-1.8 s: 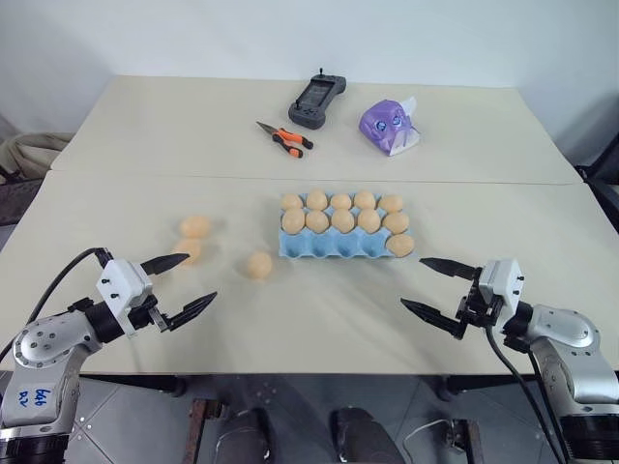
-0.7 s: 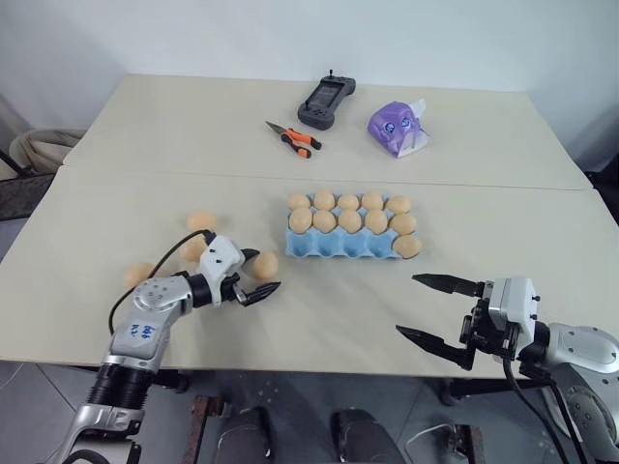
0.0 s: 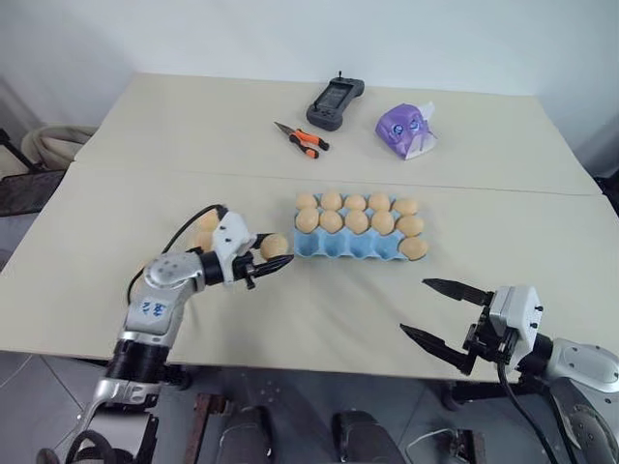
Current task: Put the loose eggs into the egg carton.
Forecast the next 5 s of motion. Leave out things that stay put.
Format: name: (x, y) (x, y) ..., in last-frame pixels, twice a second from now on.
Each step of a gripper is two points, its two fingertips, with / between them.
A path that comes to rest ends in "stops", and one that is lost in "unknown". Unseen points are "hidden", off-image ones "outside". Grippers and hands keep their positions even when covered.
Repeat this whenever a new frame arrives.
brown egg: (274, 246) (318, 258) (362, 270) (365, 289) (311, 280) (257, 272) (262, 275) (270, 278) (280, 275) (388, 236) (395, 239)
left gripper: (276, 234)/(294, 255) (325, 227)/(342, 256) (374, 219)/(389, 257) (382, 210)/(396, 253) (331, 228)/(347, 267) (280, 246)/(298, 281) (276, 251)/(294, 284) (275, 259)/(292, 288) (276, 260)/(295, 284) (386, 221)/(403, 250) (400, 219)/(411, 253)
right gripper: (422, 280)/(399, 324) (423, 278)/(397, 319) (424, 276)/(394, 314) (423, 274)/(392, 312) (420, 277)/(393, 316) (418, 279)/(394, 320) (423, 276)/(398, 319) (429, 271)/(405, 319) (431, 272)/(407, 320) (455, 288)/(425, 328) (473, 297)/(435, 334)

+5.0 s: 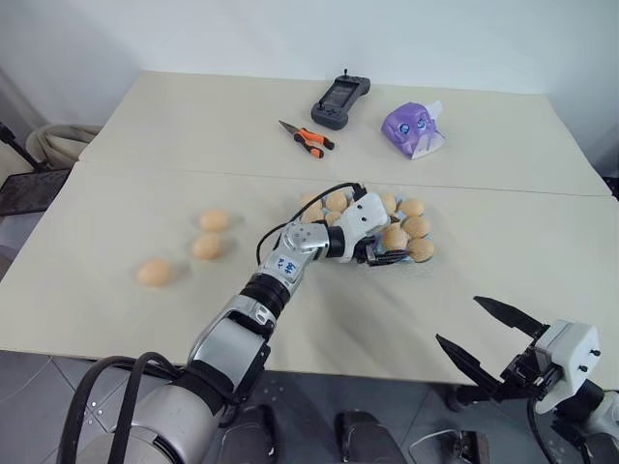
brown egg: (207, 246) (203, 247) (204, 246) (203, 247) (202, 253) (249, 250) (326, 239) (356, 241) stops
brown egg: (154, 273) (151, 274) (152, 271) hidden (139, 276) (138, 275) (135, 273) stops
left gripper: (400, 219)/(411, 253) (329, 229)/(345, 272) (199, 247)/(237, 268) (166, 241)/(207, 256) (195, 236)/(224, 248) (256, 232)/(275, 244) (339, 222)/(352, 238) (366, 216)/(378, 247) (285, 231)/(299, 271) (165, 253)/(196, 289) (125, 251)/(166, 271)
right gripper: (473, 297)/(435, 334) (421, 269)/(392, 310) (399, 260)/(378, 305) (391, 260)/(374, 305) (393, 261)/(375, 306) (410, 264)/(387, 307) (436, 270)/(406, 309) (449, 273)/(413, 309) (439, 266)/(409, 308) (438, 254)/(416, 298) (439, 254)/(417, 297)

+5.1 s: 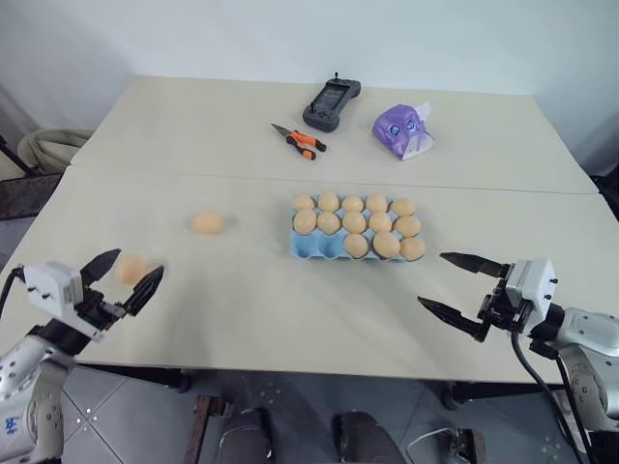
brown egg: (206, 223) (202, 222) (217, 221) (275, 234) (329, 232) (324, 243) (327, 243) stops
brown egg: (132, 269) hidden hidden (138, 266) (135, 267) (127, 272) (132, 269) (135, 271) (143, 271) (180, 257) (293, 237)
left gripper: (121, 249)/(163, 266) (195, 201)/(228, 218) (211, 209)/(237, 222) (271, 223)/(291, 242) (324, 221)/(344, 242) (292, 219)/(309, 253) (154, 248)/(196, 264) (95, 271)/(143, 275) (119, 268)/(158, 269) (170, 250)/(201, 254) (290, 224)/(309, 245)
right gripper: (439, 254)/(417, 297) (434, 257)/(409, 300) (432, 258)/(406, 302) (457, 253)/(426, 294) (468, 268)/(431, 303) (438, 265)/(408, 307) (413, 262)/(398, 310) (403, 266)/(394, 314) (401, 268)/(390, 315) (408, 270)/(392, 315) (431, 274)/(408, 317)

